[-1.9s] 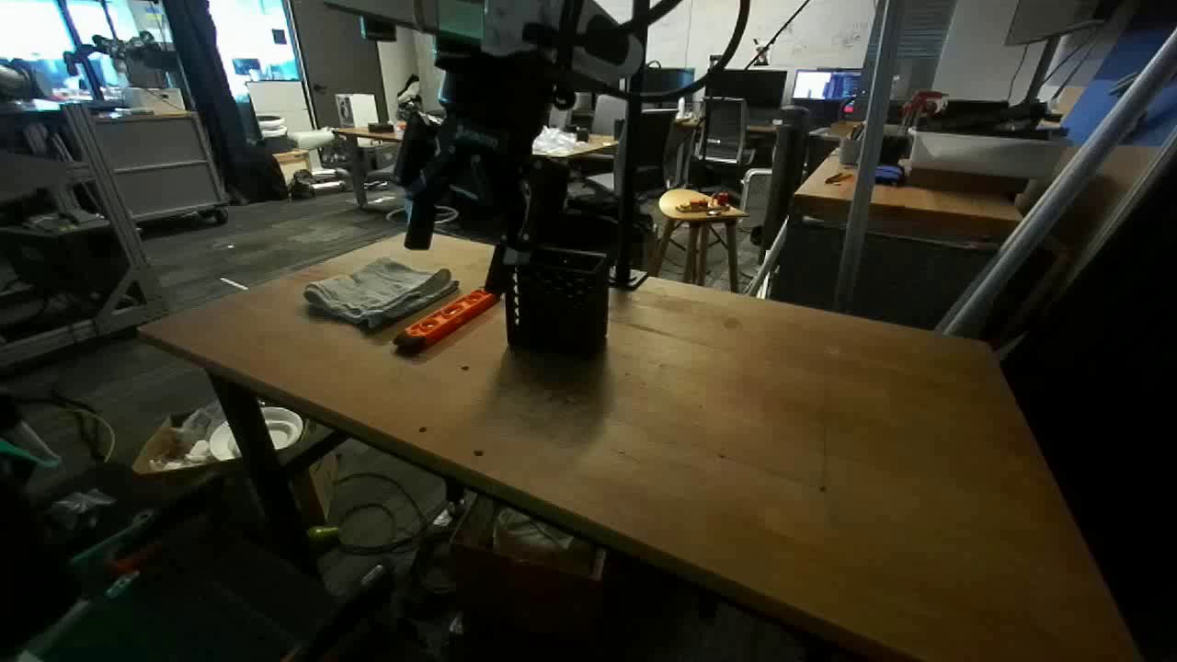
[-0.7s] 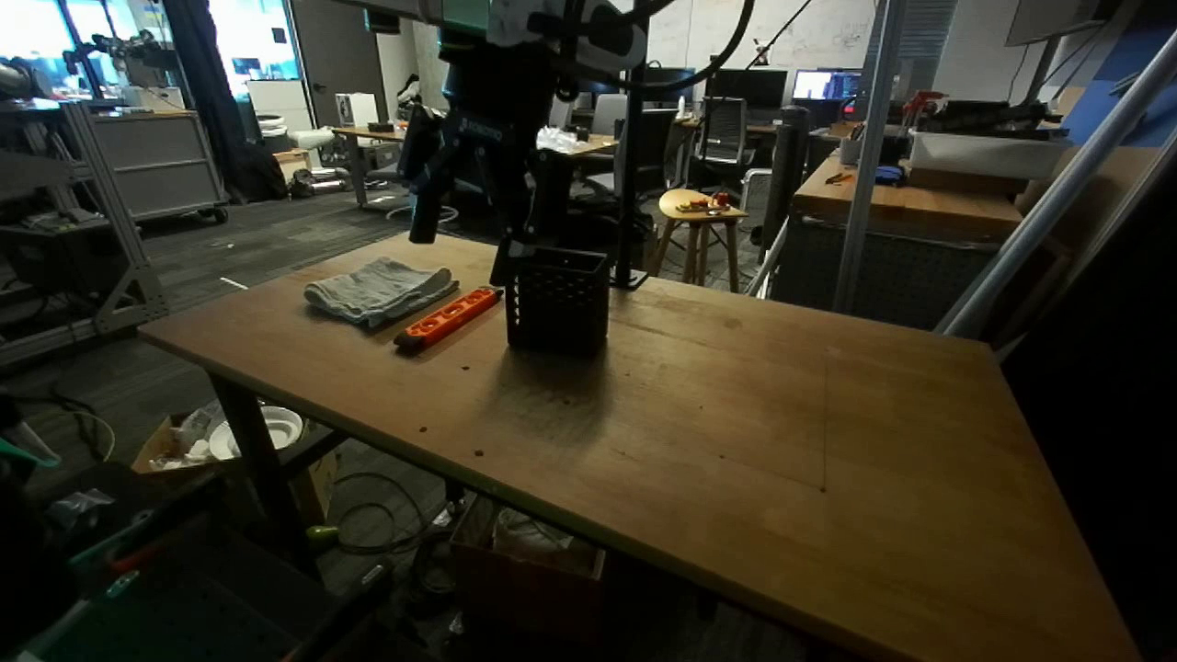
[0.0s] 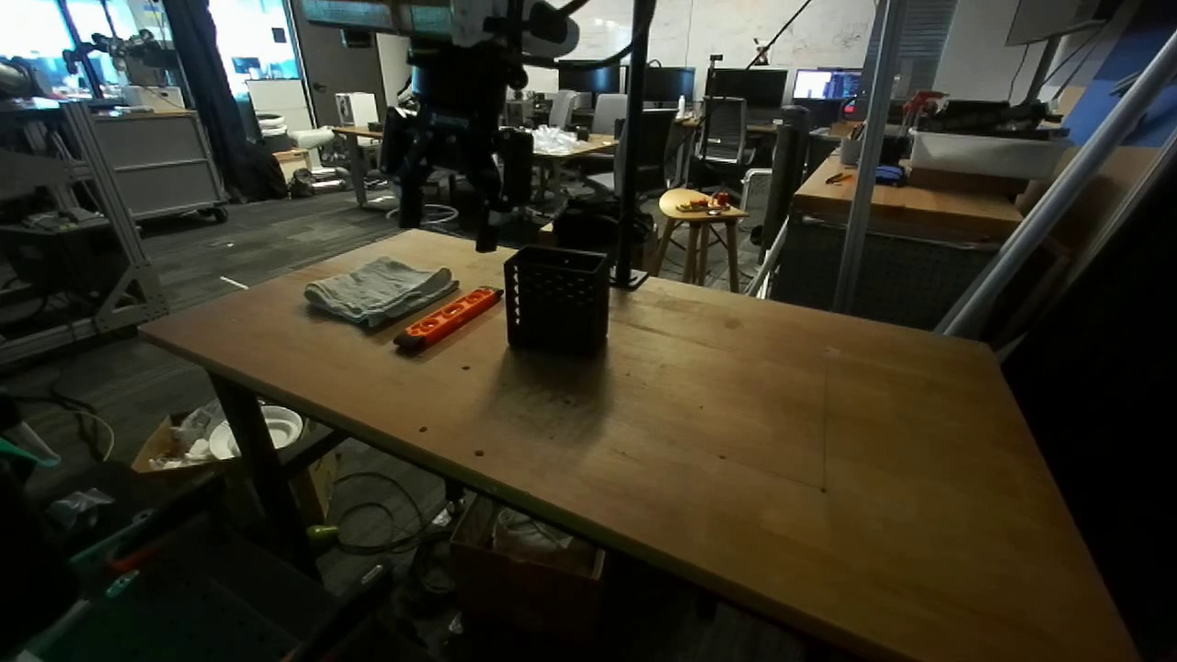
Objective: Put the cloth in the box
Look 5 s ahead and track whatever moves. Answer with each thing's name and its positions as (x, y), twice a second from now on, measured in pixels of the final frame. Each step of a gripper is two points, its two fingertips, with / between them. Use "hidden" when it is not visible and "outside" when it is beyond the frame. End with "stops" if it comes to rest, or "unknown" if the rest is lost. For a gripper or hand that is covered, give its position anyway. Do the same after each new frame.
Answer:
grey cloth: (379, 291) (379, 291) (379, 291) (379, 291) (379, 291) (379, 291) (380, 292) (398, 299) (424, 287) (458, 269) (502, 255)
gripper: (486, 256)/(414, 235) (457, 227)/(394, 224) (470, 217)/(414, 219) (454, 224)/(403, 226) (430, 248)/(381, 249) (408, 274)/(359, 275) (407, 297)/(358, 297) (414, 309)/(388, 308) (436, 306)/(428, 306) (470, 243)/(463, 243) (541, 214)/(534, 215)

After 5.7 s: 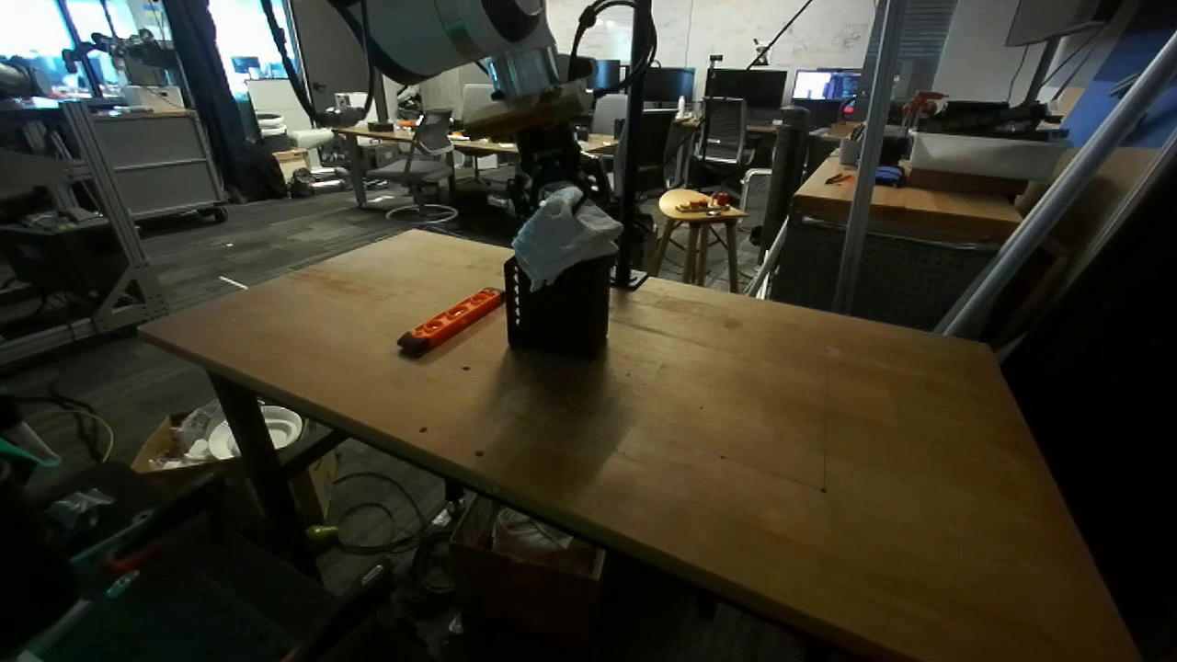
grey cloth: (561, 235) (558, 249) (554, 263) (552, 267) (546, 262) stops
gripper: (578, 235)/(570, 237) (573, 278)/(565, 279) (569, 292)/(561, 292) (567, 291)/(558, 292) (576, 283)/(534, 285) (569, 258)/(511, 264) (579, 222)/(520, 234) (576, 213)/(530, 223) (556, 232)/(544, 235) (538, 264)/(538, 264) (531, 285)/(530, 285)

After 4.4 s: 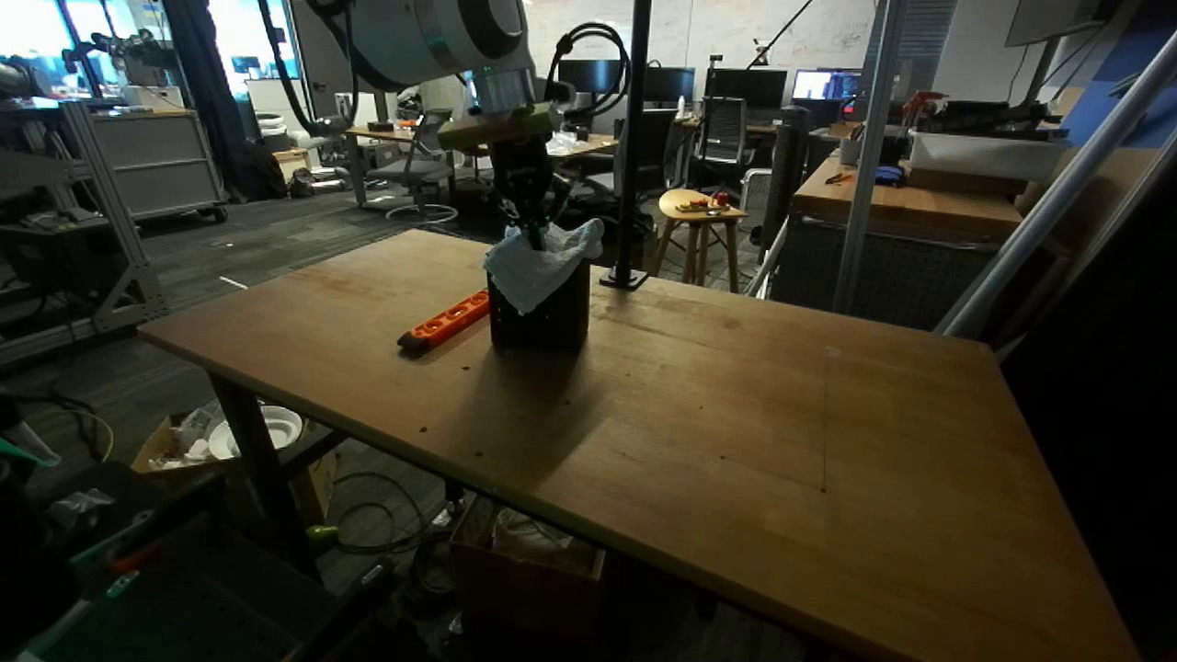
grey cloth: (539, 261) (537, 263) (535, 269) (529, 270) (521, 269) (513, 266) (511, 260) (509, 252) stops
black perforated box: (539, 296) (537, 296) (534, 296) (527, 295) (519, 294) (511, 292) stops
gripper: (542, 256)/(542, 256) (531, 284)/(531, 284) (528, 298)/(527, 298) (521, 302)/(521, 302) (513, 298)/(513, 298) (506, 282)/(505, 282) (507, 248)/(506, 248) (513, 211)/(511, 212) (511, 180)/(510, 181) (506, 194)/(505, 194) (512, 213)/(511, 213)

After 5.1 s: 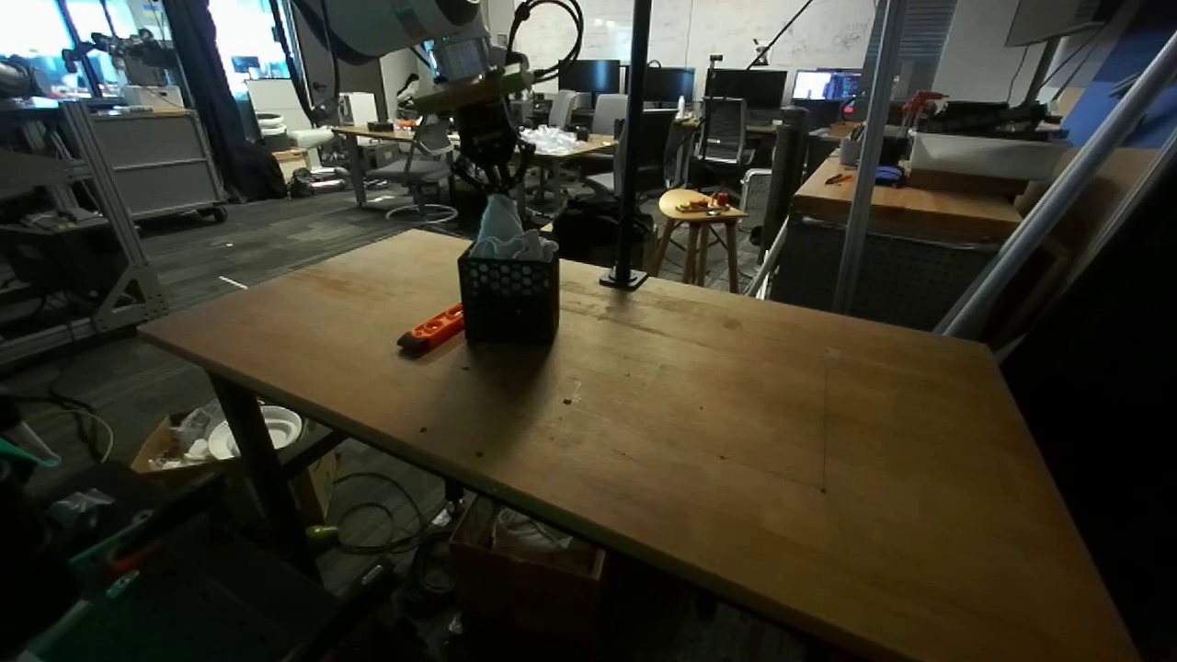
grey cloth: (509, 250) (509, 254) (509, 260) (506, 275) (500, 296) stops
gripper: (514, 217)/(513, 217) (516, 237)/(515, 238) (513, 257)/(512, 257) (510, 276)/(508, 276) (508, 306)/(506, 306) (503, 307)/(501, 306) (507, 298)/(506, 298) (508, 249)/(507, 249) (489, 247)/(488, 247) (483, 260)/(481, 260) (490, 265)/(488, 265)

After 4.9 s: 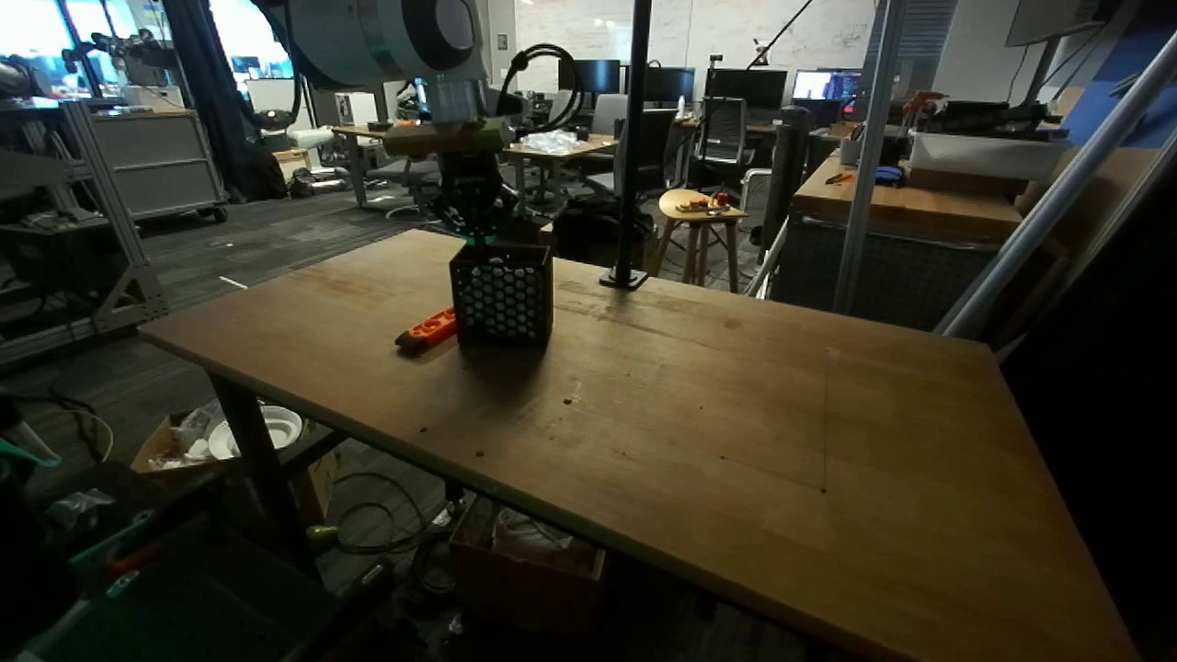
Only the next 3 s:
gripper: (488, 264)/(486, 264) (507, 286)/(506, 286) (518, 309)/(517, 309) (521, 305)/(520, 305) (511, 302)/(510, 302) (508, 263)/(507, 263) (519, 222)/(502, 224)

